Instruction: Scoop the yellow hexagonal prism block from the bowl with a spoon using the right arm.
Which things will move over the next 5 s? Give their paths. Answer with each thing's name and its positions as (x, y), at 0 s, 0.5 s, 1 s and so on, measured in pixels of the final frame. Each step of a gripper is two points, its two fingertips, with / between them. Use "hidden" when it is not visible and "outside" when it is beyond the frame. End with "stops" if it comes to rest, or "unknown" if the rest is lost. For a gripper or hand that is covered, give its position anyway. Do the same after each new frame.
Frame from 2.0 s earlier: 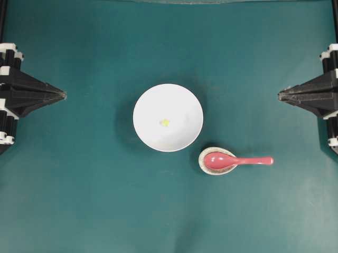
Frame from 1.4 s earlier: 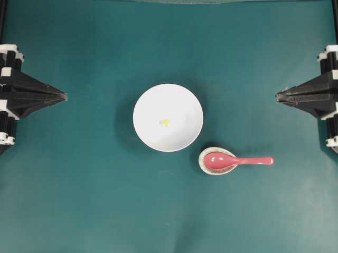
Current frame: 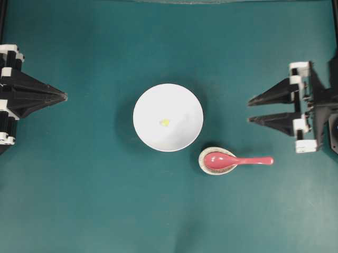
red ceramic spoon: (236, 161) (236, 161) (236, 161) (236, 161) (236, 161) (236, 161) (236, 161) (235, 161) (234, 159) (232, 155) (225, 141)
robot's right gripper: (254, 127)/(252, 96) (244, 152)/(241, 123) (243, 163)/(240, 136) (242, 169)/(241, 143) (245, 169)/(244, 143) (247, 171)/(246, 145) (248, 171)/(246, 145) (248, 171)/(246, 147) (248, 168)/(246, 151) (249, 166)/(247, 148) (240, 151)/(240, 133)

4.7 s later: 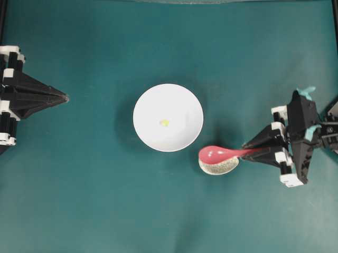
red ceramic spoon: (231, 154) (220, 132) (210, 122) (201, 115) (198, 117) (194, 119) (185, 119) (177, 117) (172, 119) (167, 120) (164, 121)
yellow hexagonal prism block: (165, 123) (165, 123) (165, 123) (165, 123) (165, 123) (165, 123) (161, 122) (154, 121) (148, 121) (142, 122) (142, 123)
robot's right gripper: (247, 161)/(245, 144) (235, 141)/(236, 124) (224, 125)/(227, 109) (213, 123)/(219, 108) (210, 122)/(217, 107) (205, 127)/(212, 113) (197, 128)/(204, 114) (185, 125)/(192, 111) (179, 129)/(186, 114) (172, 127)/(179, 113) (171, 128)/(177, 114)

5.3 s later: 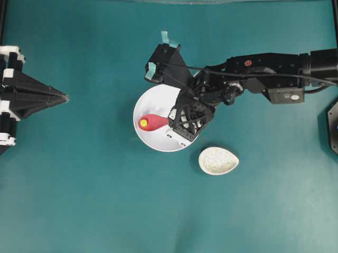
red ceramic spoon: (162, 121) (162, 119) (165, 108) (175, 96) (177, 92) (179, 91) (204, 117) (223, 148) (229, 166) (230, 167) (232, 163)
yellow hexagonal prism block: (144, 123) (142, 120) (144, 113) (162, 131) (202, 75) (215, 58) stops
robot's right gripper: (169, 129)/(176, 115) (169, 127)/(176, 113) (176, 116)/(182, 103) (192, 107)/(196, 96) (195, 104)/(199, 91) (196, 102)/(199, 89) (222, 127)/(223, 112) (239, 155)/(239, 142) (245, 175)/(245, 163) (243, 175)/(243, 163) (245, 184)/(246, 155)

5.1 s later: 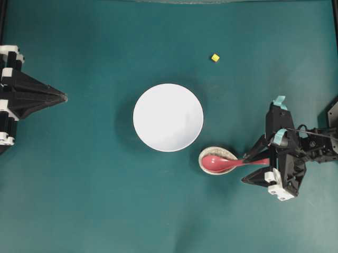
yellow hexagonal prism block: (215, 57) (215, 57) (215, 57) (215, 57) hidden hidden hidden hidden (202, 75) (181, 92) (162, 128)
robot's right gripper: (245, 184)/(246, 155) (243, 178)/(243, 148) (226, 128)/(231, 99) (208, 72)/(221, 46) (203, 60)/(218, 38) (207, 63)/(222, 42) (207, 63)/(221, 44) (212, 60)/(220, 48) (201, 80)/(207, 64) (178, 101)/(182, 83) (173, 115)/(178, 85)

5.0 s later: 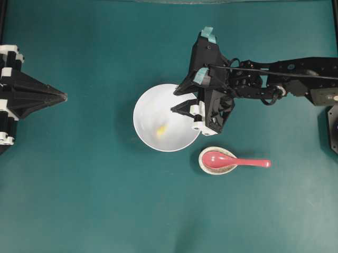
red ceramic spoon: (233, 161) (233, 161) (233, 161) (233, 161) (233, 161) (233, 161) (233, 161) (233, 161) (231, 161) (226, 154) (216, 141)
yellow hexagonal prism block: (162, 130) (170, 125) (174, 115) (170, 119) stops
robot's right gripper: (173, 115)/(178, 86) (200, 140)/(201, 110) (237, 153)/(236, 123) (243, 164)/(241, 134) (243, 172)/(242, 143) (246, 173)/(245, 145) (246, 176)/(245, 148) (245, 175)/(244, 148) (243, 171)/(243, 153) (242, 162)/(242, 144) (231, 150)/(232, 132)

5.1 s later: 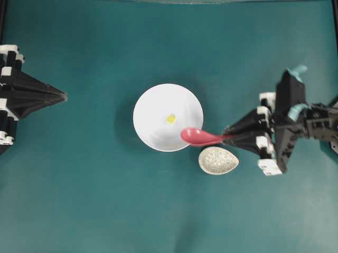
red ceramic spoon: (213, 138) (202, 121) (194, 118) (192, 119) (192, 120) (189, 120) (180, 116) (174, 113) (171, 112) (173, 110) (177, 109)
yellow hexagonal prism block: (170, 119) (170, 119) hidden (170, 119) (170, 119) (167, 117) (158, 113) (151, 110) (150, 109) (157, 109) (157, 108)
robot's right gripper: (227, 145)/(228, 127) (212, 124)/(215, 107) (202, 126)/(205, 109) (202, 124)/(206, 107) (201, 125)/(205, 108) (201, 127)/(204, 110) (186, 123)/(190, 107) (178, 118)/(182, 101) (174, 116)/(177, 99) (180, 115)/(184, 99) (185, 117)/(188, 100)

